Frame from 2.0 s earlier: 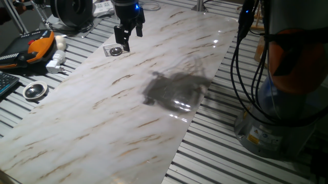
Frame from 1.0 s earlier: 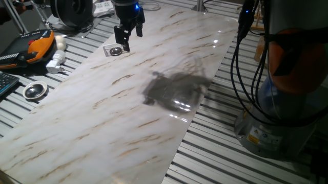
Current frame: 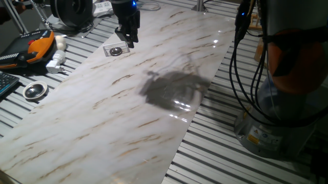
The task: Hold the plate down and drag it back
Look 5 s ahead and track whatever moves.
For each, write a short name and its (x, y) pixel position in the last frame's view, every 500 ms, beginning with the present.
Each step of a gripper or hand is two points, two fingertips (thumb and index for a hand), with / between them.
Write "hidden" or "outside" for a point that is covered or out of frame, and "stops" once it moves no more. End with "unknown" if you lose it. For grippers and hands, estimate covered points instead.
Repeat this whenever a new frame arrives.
gripper: (131, 47)/(135, 42) (133, 45)/(133, 45) (133, 46)/(133, 46) (133, 49)/(133, 49) (132, 53)/(132, 53) (132, 53)/(132, 53) (130, 49)/(130, 49) (128, 48)/(128, 48) stops

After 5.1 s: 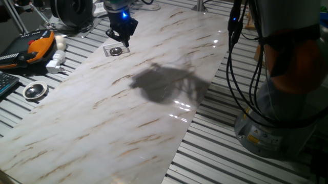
gripper: (126, 46)/(126, 46) (126, 46)/(126, 46) (124, 47)/(124, 47) (120, 43)/(120, 43) (119, 42)/(119, 42) (119, 44)/(119, 44) stops

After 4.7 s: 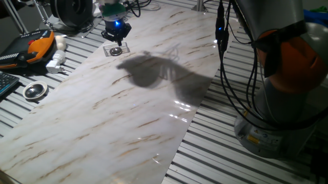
gripper: (119, 44)/(119, 44) (118, 47)/(118, 47) (118, 48)/(118, 48) (118, 48)/(118, 48) (117, 50)/(117, 50) stops

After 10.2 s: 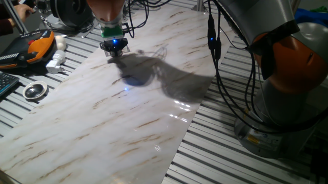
small round metal plate: (116, 53) (116, 53) (116, 53) (116, 54) (116, 55) (116, 55) (115, 56) (115, 58) (114, 60) (114, 61) (113, 64)
human hand: (25, 17)/(35, 11) (25, 17)/(34, 10) (25, 17)/(34, 11) (25, 17)/(34, 11) (25, 17)/(34, 12) (25, 17)/(34, 12) (24, 18)/(33, 13) (24, 18)/(32, 14) (23, 19)/(31, 14) (23, 19)/(31, 14) (22, 20)/(29, 15)
gripper: (115, 54)/(115, 54) (115, 52)/(115, 52) (115, 54)/(115, 54) (115, 55)/(115, 55) (115, 56)/(115, 56) (115, 56)/(115, 56) (114, 58)/(114, 58) (113, 59)/(113, 59) (113, 61)/(113, 61) (112, 63)/(112, 63) (111, 65)/(111, 65)

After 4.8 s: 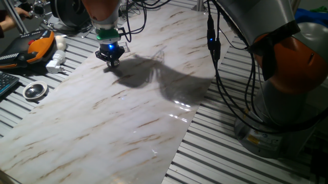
small round metal plate: (113, 63) (112, 65) (112, 64) (112, 64) (112, 65) (112, 66) (111, 68) (110, 70) (109, 72) stops
human hand: (23, 19)/(30, 15) (21, 20)/(28, 16) (21, 20)/(28, 15) (21, 20)/(28, 15) (22, 20)/(28, 15) (21, 20)/(27, 16) (20, 21)/(26, 17) (19, 21)/(24, 17) (18, 22)/(22, 18) stops
gripper: (112, 64)/(112, 64) (110, 66)/(110, 66) (110, 65)/(110, 65) (110, 64)/(110, 64) (110, 65)/(110, 65) (110, 67)/(110, 67) (109, 69)/(109, 69) (109, 71)/(109, 71) (107, 73)/(107, 73) stops

